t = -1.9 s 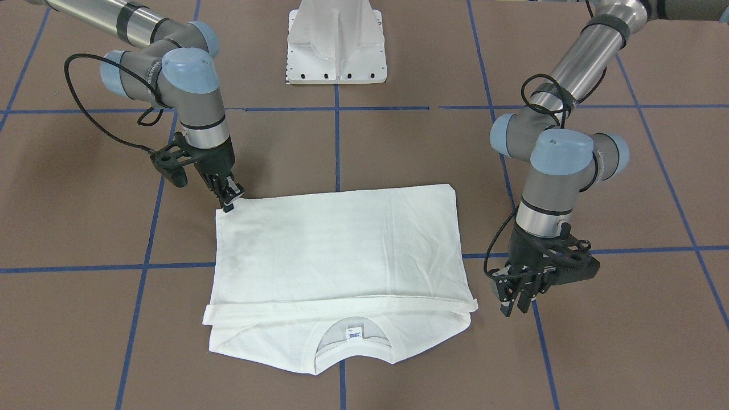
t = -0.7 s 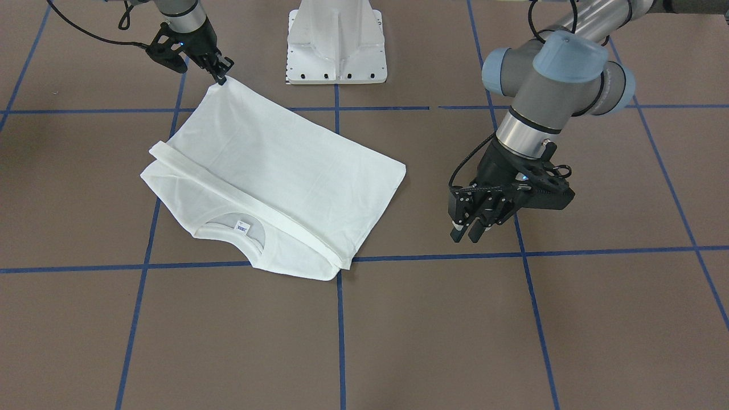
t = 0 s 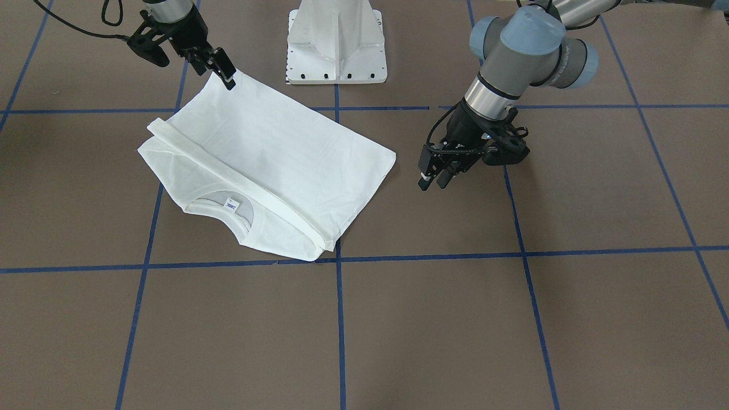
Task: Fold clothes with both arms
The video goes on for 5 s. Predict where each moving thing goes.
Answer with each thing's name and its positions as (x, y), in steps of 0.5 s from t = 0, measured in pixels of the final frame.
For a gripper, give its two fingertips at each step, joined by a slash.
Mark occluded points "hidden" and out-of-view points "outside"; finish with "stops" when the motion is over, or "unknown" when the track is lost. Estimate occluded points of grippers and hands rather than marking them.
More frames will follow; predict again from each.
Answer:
white T-shirt: (268, 167) (268, 167) (268, 167) (268, 167) (268, 167) (268, 167) (268, 167) (288, 182) (308, 198) (328, 213) (337, 226)
robot's left gripper: (439, 187)/(422, 188) (420, 155)/(401, 159) (403, 149)/(384, 154) (397, 156)/(381, 161) (401, 151)/(386, 156) (396, 146)/(381, 151) (391, 146)/(379, 150) (386, 153)/(385, 153) (407, 180)/(407, 180) (440, 265)/(439, 265) (443, 338)/(443, 338)
robot's right gripper: (231, 89)/(206, 77) (221, 135)/(192, 125) (217, 148)/(187, 138) (216, 152)/(186, 141) (216, 153)/(186, 142) (214, 156)/(185, 145) (212, 158)/(183, 146) (211, 161)/(181, 148) (210, 162)/(181, 150) (211, 162)/(182, 150) (233, 165)/(203, 154)

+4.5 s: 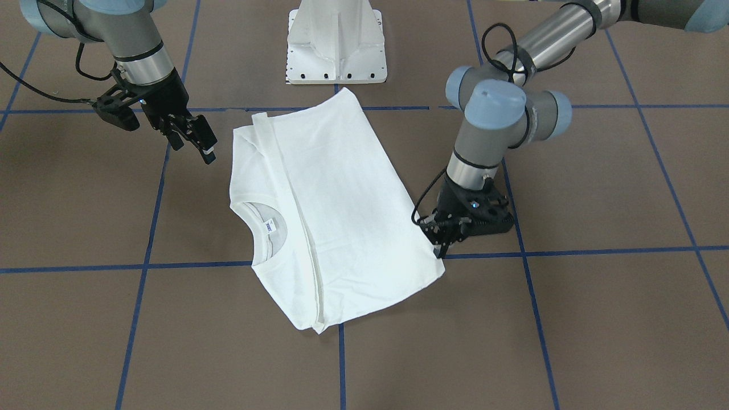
white T-shirt: (328, 213) (337, 226) (346, 239) (355, 252) stops
robot's left gripper: (440, 267)/(440, 267) (443, 339)/(443, 339) (485, 328)/(452, 329) (516, 299)/(480, 295) (520, 292)/(484, 288) (524, 287)/(488, 282) (525, 286)/(488, 282) (524, 283)/(486, 278) (525, 282)/(488, 278) (537, 282)/(500, 280) (542, 276)/(506, 274)
robot's right gripper: (211, 162)/(182, 150) (233, 165)/(203, 154) (283, 156)/(249, 149) (324, 139)/(285, 139) (329, 135)/(293, 142) (331, 141)/(297, 148) (288, 134)/(252, 143) (270, 128)/(231, 133) (305, 140)/(273, 130) (313, 144)/(294, 128) (310, 148)/(295, 134)

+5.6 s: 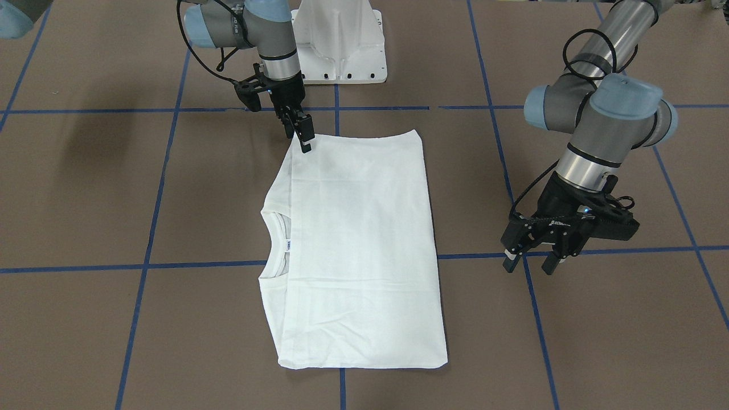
white T-shirt: (355, 252) (355, 252) (355, 252) (353, 249) (350, 247) (349, 247) (349, 246) (349, 245) (349, 244) (347, 237) (340, 210)
robot's left gripper: (544, 271)/(508, 269) (547, 263)/(511, 259) (546, 261)/(510, 257) (507, 242)/(476, 240) (440, 172)/(416, 171) (420, 135)/(399, 136) (411, 133)/(392, 134) (408, 133)/(392, 134) (404, 132)/(394, 134) (396, 128)/(396, 128) (381, 87)/(380, 87)
robot's right gripper: (306, 154)/(293, 141) (306, 153)/(296, 143) (302, 148)/(301, 147) (300, 144)/(298, 143) (289, 143)/(288, 142) (289, 142)/(288, 141) (289, 142)/(288, 141) (290, 142)/(288, 140) (291, 140)/(290, 138) (288, 138)/(287, 137) (269, 114)/(268, 113)

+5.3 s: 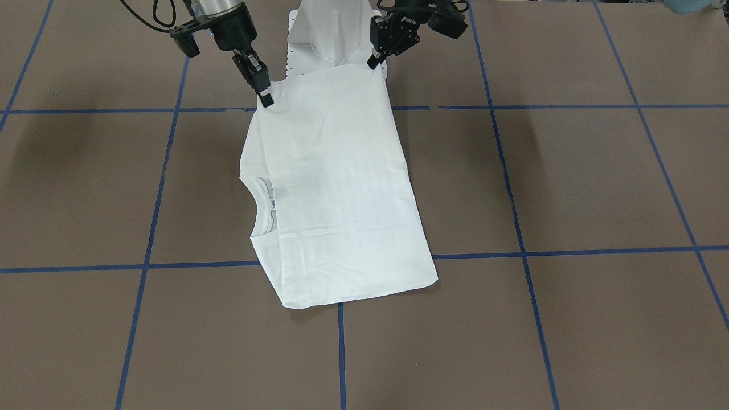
white T-shirt: (335, 192) (341, 217) (344, 232) (346, 243) (347, 252) stops
robot's left gripper: (372, 69)/(371, 69) (390, 129)/(389, 129) (412, 194)/(411, 194) (424, 240)/(423, 241) (475, 307)/(456, 311) (523, 317)/(481, 323) (583, 289)/(537, 282) (693, 233)/(642, 220) outside/(687, 190) outside outside
robot's right gripper: (270, 107)/(268, 106) (290, 159)/(288, 157) (307, 217)/(305, 216) (305, 250)/(304, 248) (297, 300)/(284, 289) (235, 341)/(201, 317) (91, 333)/(49, 322) outside outside outside outside

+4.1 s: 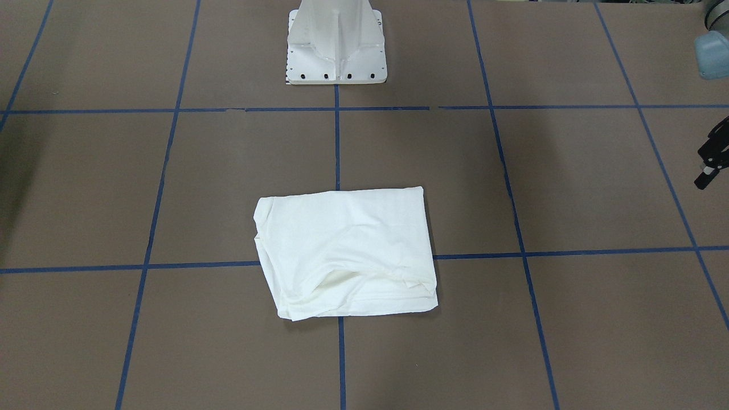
robot's left gripper: outside/(697, 188) outside outside outside outside outside outside outside outside outside outside/(726, 166)

